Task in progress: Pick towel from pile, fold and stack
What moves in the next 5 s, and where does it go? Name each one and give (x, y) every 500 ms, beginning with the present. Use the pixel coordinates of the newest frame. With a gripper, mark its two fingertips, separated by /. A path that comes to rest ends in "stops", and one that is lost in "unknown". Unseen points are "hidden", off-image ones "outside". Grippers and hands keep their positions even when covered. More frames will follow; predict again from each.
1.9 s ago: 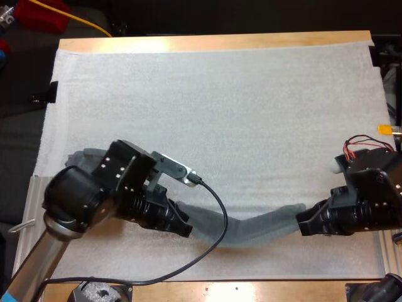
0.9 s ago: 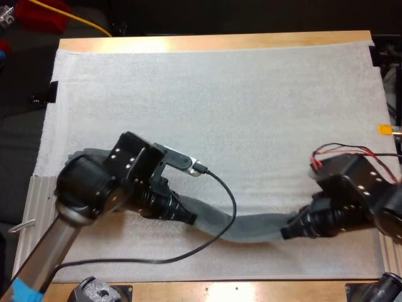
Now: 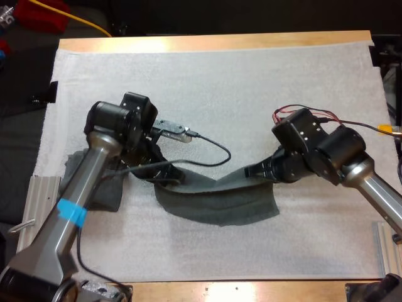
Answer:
dark gray towel: (215, 196) (217, 191) (219, 185) (220, 177) (220, 172) (219, 168) stops
robot's left gripper: (168, 175)/(169, 175) (176, 159)/(177, 159) (184, 139)/(184, 139) (184, 128)/(184, 128) (186, 121)/(186, 121) (175, 114)/(200, 119) (168, 136)/(193, 141) (156, 144)/(183, 150) (139, 186)/(167, 191) (144, 205)/(169, 213) (147, 209)/(171, 216)
robot's right gripper: (267, 168)/(269, 168) (257, 159)/(258, 158) (264, 141)/(265, 141) (266, 129)/(267, 129) (259, 122)/(265, 122) (250, 116)/(269, 116) (256, 120)/(275, 117) (269, 133)/(290, 127) (286, 139)/(308, 131) (310, 185)/(333, 179) (313, 203)/(335, 198)

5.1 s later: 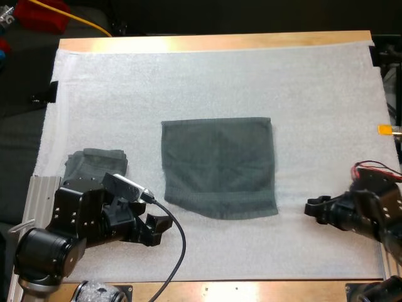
robot's left gripper: (147, 208)/(172, 216) (148, 207)/(172, 215) (149, 211)/(173, 218) (149, 211)/(173, 218) (147, 220)/(172, 225) (163, 199)/(186, 201) (171, 189)/(194, 190) (172, 186)/(194, 187) (181, 206)/(201, 205) (181, 211)/(195, 211) (183, 213)/(184, 213)
robot's right gripper: (309, 205)/(331, 200) (284, 200)/(302, 198) (271, 204)/(287, 205) (268, 206)/(279, 208) (273, 205)/(275, 206) stops

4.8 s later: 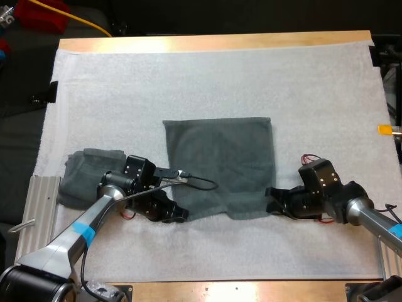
dark gray towel: (220, 169) (218, 181) (217, 195) (216, 200) (216, 184) (217, 180) (217, 178) stops
robot's left gripper: (183, 213)/(186, 212) (179, 215)/(180, 215) (171, 243)/(172, 244) (174, 242)/(175, 242) (180, 189)/(181, 189) (175, 173)/(176, 172) (170, 164)/(171, 164) (160, 165)/(181, 161) (152, 154)/(175, 152) (142, 160)/(167, 161) (136, 181)/(160, 184)
robot's right gripper: (273, 207)/(275, 207) (276, 206)/(278, 206) (270, 232)/(272, 231) (259, 218)/(261, 218) (256, 178)/(258, 179) (266, 163)/(267, 165) (272, 159)/(274, 160) (260, 143)/(272, 150) (262, 151)/(277, 153) (271, 168)/(288, 167) (282, 182)/(301, 180)

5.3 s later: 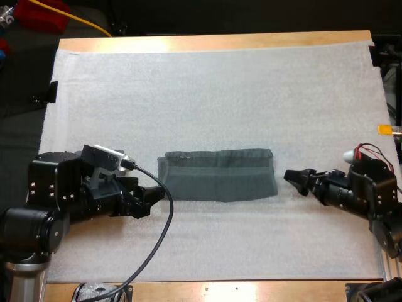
dark gray towel: (217, 176) (217, 176) (217, 176) (217, 176) (219, 176) (226, 178) (241, 180) (255, 183) (266, 185) (263, 187) (261, 187)
robot's left gripper: (139, 183)/(163, 187) (141, 183)/(164, 187) (146, 182)/(167, 186) (146, 182)/(167, 186) (146, 182)/(167, 186) (148, 188)/(169, 191) (151, 190)/(171, 193) stops
robot's right gripper: (289, 176)/(310, 174) (297, 159)/(319, 159) (282, 166)/(299, 168) (267, 177)/(283, 178) (257, 180)/(270, 182) (281, 184)/(282, 184) (323, 195)/(324, 195) (335, 184)/(336, 183) (280, 185)/(281, 185) (261, 188)/(262, 187) (256, 192)/(263, 191)

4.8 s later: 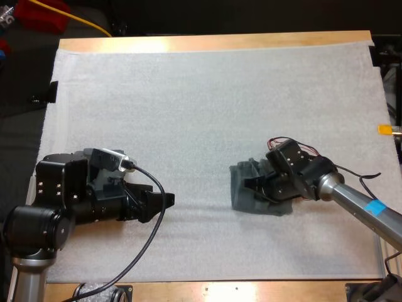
robot's left gripper: (153, 191)/(172, 194) (153, 191)/(172, 194) (153, 191)/(172, 194) (153, 191)/(172, 194) (153, 191)/(172, 194) (154, 192)/(173, 195) (155, 192)/(173, 195) (154, 190)/(173, 194) (164, 170)/(182, 168) (210, 170)/(232, 167) (232, 187)/(253, 182)
robot's right gripper: (260, 192)/(261, 191) (246, 188)/(267, 184) (234, 188)/(254, 183) (234, 186)/(254, 182) (224, 199)/(244, 195) (239, 200)/(261, 192) (255, 195)/(278, 184) (268, 205)/(294, 190) stops

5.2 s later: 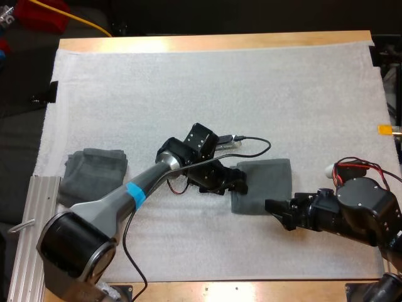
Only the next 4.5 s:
dark gray towel: (261, 187) (261, 187) (252, 188) (244, 189) (223, 187) (156, 173) (115, 167) (99, 168) (93, 169) (90, 173)
robot's left gripper: (232, 190)/(253, 184) (241, 195)/(261, 187) (246, 198)/(264, 190) (257, 199)/(258, 199) (216, 190)/(216, 190) (157, 168)/(158, 168) (117, 164)/(118, 164) (97, 170)/(98, 170) (78, 169)/(80, 169) (47, 168)/(78, 166)

